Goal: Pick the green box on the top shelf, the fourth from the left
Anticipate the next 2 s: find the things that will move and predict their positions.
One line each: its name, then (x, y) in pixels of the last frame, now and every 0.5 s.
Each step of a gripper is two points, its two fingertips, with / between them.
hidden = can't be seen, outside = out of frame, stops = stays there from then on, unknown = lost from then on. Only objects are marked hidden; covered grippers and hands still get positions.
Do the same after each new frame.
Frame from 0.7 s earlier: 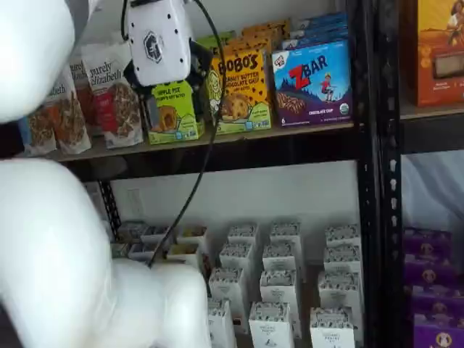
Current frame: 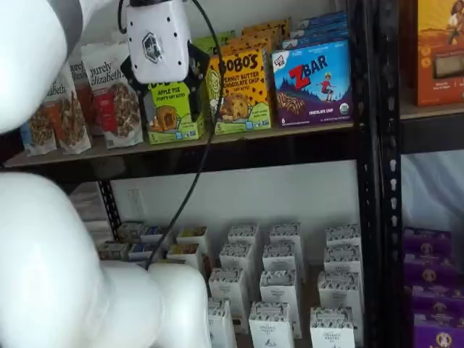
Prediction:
white gripper with black fingers: (146, 127)/(195, 121) (142, 120)/(188, 115) (144, 106)/(186, 101) (146, 91)/(185, 87) (147, 83)/(184, 78)

